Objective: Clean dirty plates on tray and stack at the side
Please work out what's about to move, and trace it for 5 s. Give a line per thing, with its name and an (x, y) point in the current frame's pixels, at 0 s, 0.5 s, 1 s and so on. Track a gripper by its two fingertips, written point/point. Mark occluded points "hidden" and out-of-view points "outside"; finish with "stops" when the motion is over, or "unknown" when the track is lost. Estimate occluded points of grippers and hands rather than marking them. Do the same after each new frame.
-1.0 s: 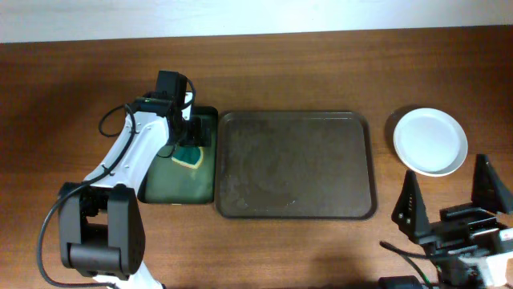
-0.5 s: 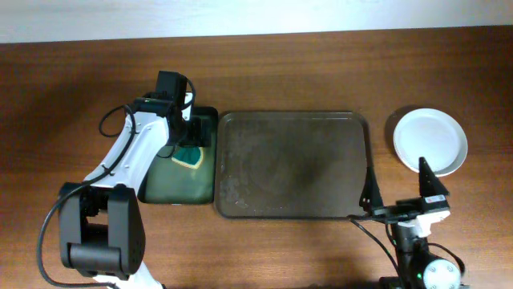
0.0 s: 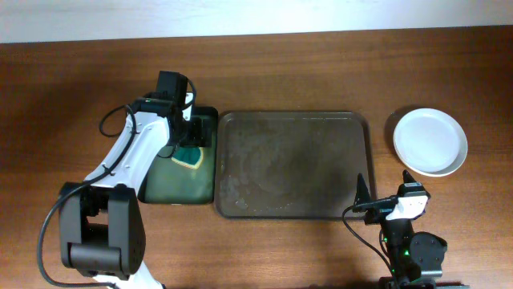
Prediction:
robot's left gripper: (171, 140)/(207, 139) (171, 140)/(207, 139) (171, 140)/(207, 139) (177, 128)/(216, 129) (121, 113)/(175, 112) (74, 171)/(132, 162) (71, 180)/(133, 180) (119, 173)/(166, 172) (133, 183)/(175, 182) stops

